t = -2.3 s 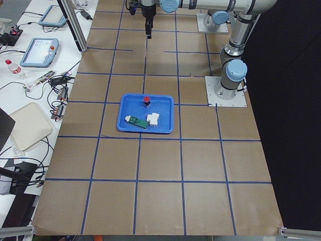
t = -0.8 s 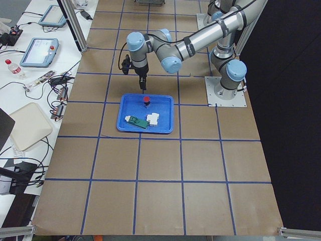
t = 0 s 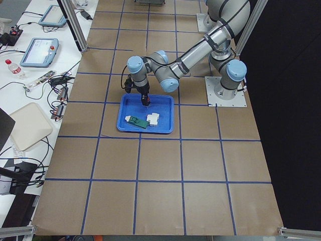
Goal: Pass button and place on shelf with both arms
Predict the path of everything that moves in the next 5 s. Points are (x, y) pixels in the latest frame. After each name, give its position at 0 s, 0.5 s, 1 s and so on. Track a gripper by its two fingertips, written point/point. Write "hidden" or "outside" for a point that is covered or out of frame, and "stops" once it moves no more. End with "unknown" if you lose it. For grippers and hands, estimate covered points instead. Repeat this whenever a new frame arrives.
black robot gripper: (146, 105)/(146, 100) (145, 104)/(145, 100) (145, 103)/(145, 99) (144, 93)/(144, 90) (143, 57)/(144, 55) (142, 21)/(144, 20) (141, 2)/(144, 2) outside outside outside outside

